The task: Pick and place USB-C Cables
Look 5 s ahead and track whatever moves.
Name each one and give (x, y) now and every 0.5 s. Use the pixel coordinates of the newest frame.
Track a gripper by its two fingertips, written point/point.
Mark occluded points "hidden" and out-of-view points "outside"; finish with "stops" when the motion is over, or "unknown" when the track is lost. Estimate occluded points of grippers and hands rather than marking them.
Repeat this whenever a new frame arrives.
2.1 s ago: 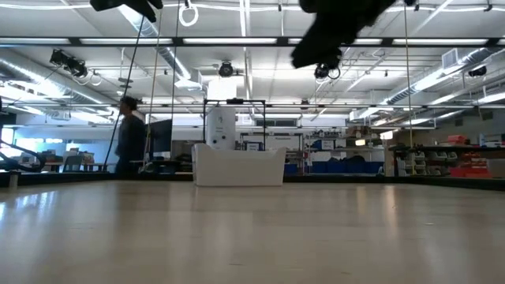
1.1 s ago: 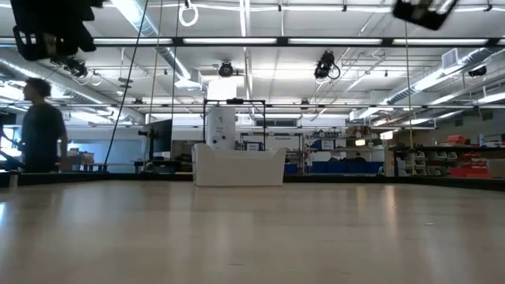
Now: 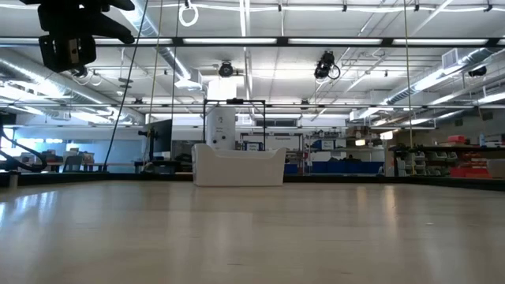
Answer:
red coiled cable: hidden (488, 67) (393, 91) (275, 120) (226, 141) hidden hidden hidden hidden hidden hidden
robot's left gripper: (130, 36)/(131, 11) (130, 35)/(131, 10) (133, 35)/(134, 11) (160, 51)/(167, 31) (186, 70)/(195, 55) (178, 62)/(185, 46) (169, 33)/(172, 15) (151, 18)/outside (133, 3)/outside outside outside
robot's right gripper: outside outside (241, 27)/(241, 29) (210, 104)/(209, 103) (230, 159)/(229, 158) (238, 171)/(233, 166) (236, 101)/(241, 101) (277, 29)/(280, 47) outside outside outside

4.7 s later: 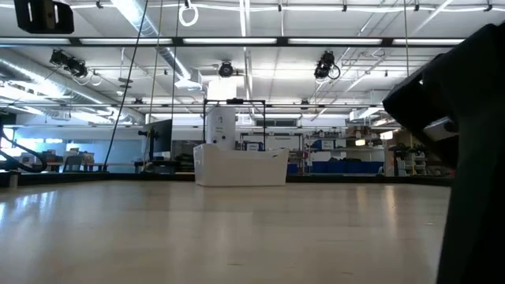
black coiled cable: hidden (316, 174) (272, 109) (254, 122) (249, 150) hidden hidden hidden hidden hidden hidden
robot's left gripper: outside outside outside outside (151, 9)/outside (152, 13)/(155, 0) (154, 15)/(158, 2) (82, 35)/(71, 14) outside outside outside
robot's right gripper: outside (405, 198)/(402, 197) (274, 76)/(274, 76) (275, 127)/(274, 127) (248, 147)/(248, 146) (245, 153)/(243, 148) (241, 105)/(245, 101) (240, 55)/(245, 61) (296, 54)/(305, 62) (353, 58)/(359, 62) (394, 36)/(399, 38)

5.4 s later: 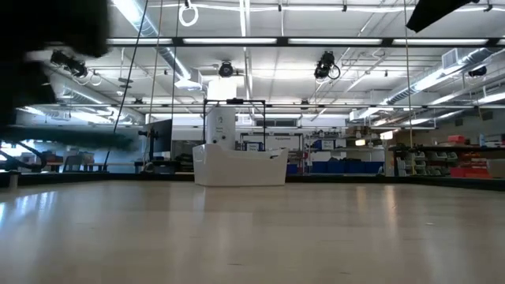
blue coiled cable: (59, 137) (143, 138) (226, 139) hidden hidden hidden hidden hidden hidden hidden hidden
robot's left gripper: outside (249, 74)/(250, 73) (249, 131)/(251, 131) (239, 152)/(241, 152) (235, 115)/(242, 113) (168, 107)/(174, 106) (180, 147)/(193, 142) (188, 163)/(211, 153) (198, 156)/(202, 155) (200, 151)/(201, 150) (200, 150)/(202, 150)
robot's right gripper: (408, 30)/(412, 32) (428, 43)/(430, 50) (422, 26)/(425, 37) (409, 25)/(413, 36) (405, 25)/(409, 36) (391, 39)/(396, 48) (384, 48)/(390, 56) (379, 49)/(386, 56) stops

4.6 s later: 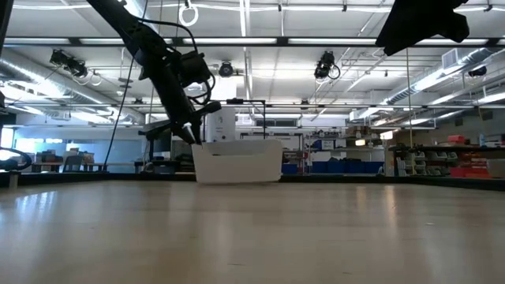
robot's left gripper: (200, 151)/(201, 150) (199, 151)/(203, 149) (208, 136)/(218, 129) (218, 73)/(227, 61) (220, 26)/(225, 11) outside outside outside outside outside (151, 38)/(151, 38)
robot's right gripper: (379, 48)/(386, 56) (379, 48)/(385, 56) (387, 35)/(393, 46) outside outside outside (429, 24)/(429, 24) (406, 52)/(406, 52) (394, 73)/(392, 75) stops

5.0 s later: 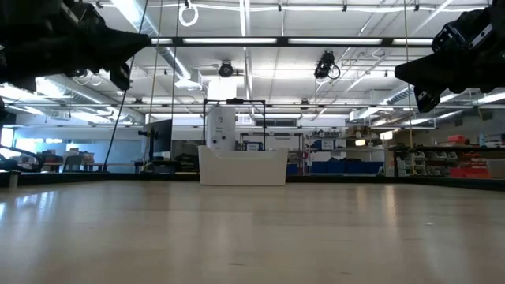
robot's left gripper: (151, 38)/(151, 38) (136, 48)/(136, 48) (131, 58)/(128, 54) (127, 62)/(122, 57) (111, 56)/(105, 50) stops

